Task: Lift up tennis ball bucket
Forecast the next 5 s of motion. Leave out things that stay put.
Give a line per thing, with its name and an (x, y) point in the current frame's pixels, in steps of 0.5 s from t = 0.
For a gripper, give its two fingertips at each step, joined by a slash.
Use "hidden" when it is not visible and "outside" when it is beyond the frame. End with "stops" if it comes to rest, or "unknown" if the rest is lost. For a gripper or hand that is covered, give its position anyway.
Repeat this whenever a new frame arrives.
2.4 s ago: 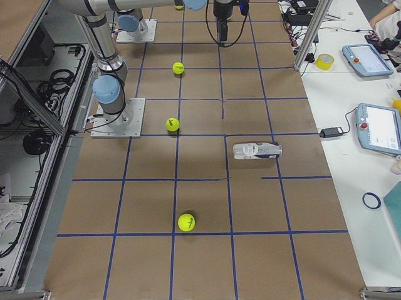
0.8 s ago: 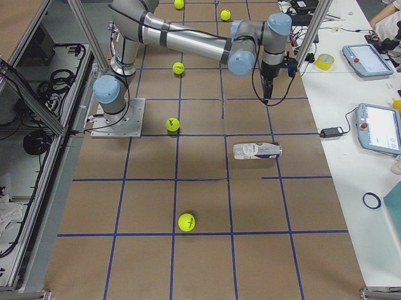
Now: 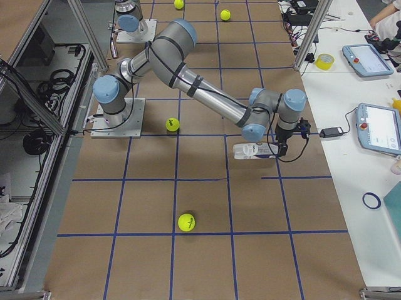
clear tennis ball can with white label: (258, 151) (258, 151) (258, 149) (260, 146) (260, 124) (252, 94) (238, 68) (233, 61) (228, 57) (224, 54) (224, 54)
robot's right gripper: (278, 141)/(279, 156) (274, 143)/(276, 158) (272, 144)/(276, 159) (274, 143)/(278, 155) (276, 119)/(283, 130) (260, 82)/(269, 89) (240, 57)/(251, 60) (221, 41)/(233, 40) (218, 44)/(229, 42) (216, 45)/(227, 43) (216, 43)/(230, 40)

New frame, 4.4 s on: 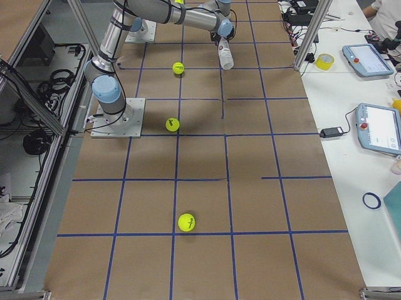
robot's left gripper: outside outside outside outside outside outside (219, 10)/(224, 10) (221, 24)/(227, 22) (222, 36)/(227, 34) (220, 41)/(225, 39) (220, 43)/(224, 40)
robot's right gripper: (216, 45)/(227, 43) (215, 43)/(228, 40) (232, 43)/(246, 41) (238, 38)/(255, 40) (222, 19)/(241, 20) (213, 19)/(230, 25) (223, 26)/(234, 36) (224, 31)/(230, 43) (224, 30)/(228, 42) stops

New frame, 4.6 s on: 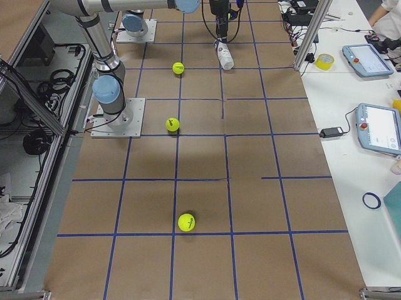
clear tennis ball can with white label: (224, 54) (228, 49) (232, 45) (236, 39) (239, 31) (242, 23) (241, 25) (240, 29) (240, 31) (240, 33) (240, 35)
robot's left gripper: (220, 41)/(225, 39) (220, 43)/(224, 41) (227, 40)/(228, 39) (244, 22)/(245, 22) (249, 7)/(250, 7) (248, 7)/(249, 7) (249, 10)/(250, 10) (245, 17)/(245, 17) (246, 21)/(247, 21) (247, 24)/(248, 24) (246, 26)/(246, 27)
robot's right gripper: (223, 31)/(225, 43) (223, 31)/(226, 43) (225, 33)/(227, 46) (225, 36)/(227, 48) stops

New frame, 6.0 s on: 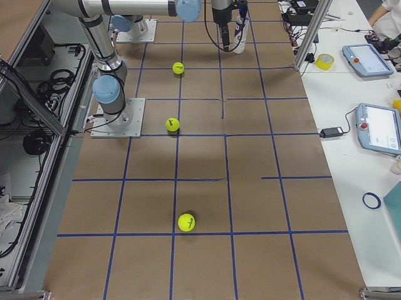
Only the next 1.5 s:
robot's left gripper: outside/(245, 7) outside outside outside

